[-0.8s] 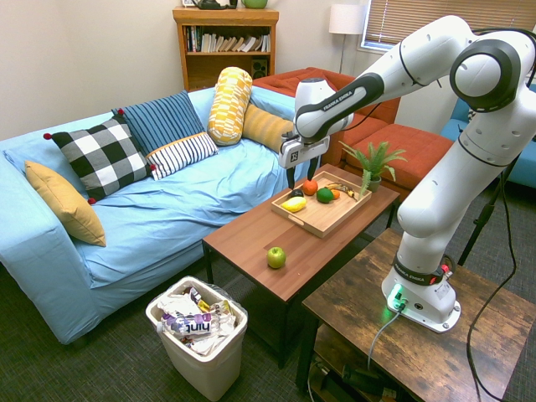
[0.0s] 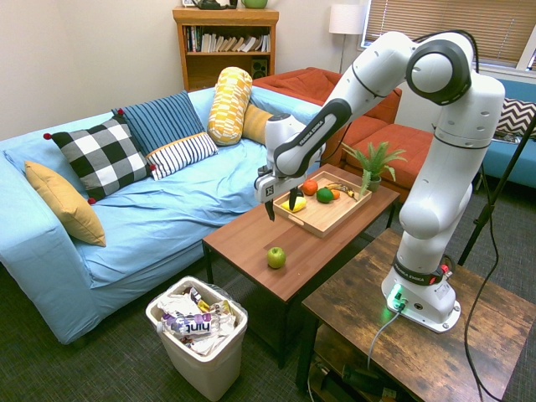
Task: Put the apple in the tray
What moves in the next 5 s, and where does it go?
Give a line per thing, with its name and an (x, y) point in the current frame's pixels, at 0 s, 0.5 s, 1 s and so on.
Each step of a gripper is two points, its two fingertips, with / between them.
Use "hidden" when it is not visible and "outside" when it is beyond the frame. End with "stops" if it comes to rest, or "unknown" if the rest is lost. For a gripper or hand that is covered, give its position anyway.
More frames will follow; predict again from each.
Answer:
green apple: (276, 258) (276, 258) (276, 258) (276, 258) (276, 258) (275, 233) (302, 189) (326, 185) (324, 193) (322, 202) (321, 208)
robot gripper: (273, 220)/(291, 209) (274, 244)/(291, 232) (270, 258)/(287, 246) (267, 267)/(284, 255) (267, 264)/(282, 255) (266, 239)/(282, 229) (293, 194)/(309, 185) (317, 189)/(333, 182) (316, 197)/(332, 191) (314, 205)/(330, 199) (313, 211)/(329, 205)

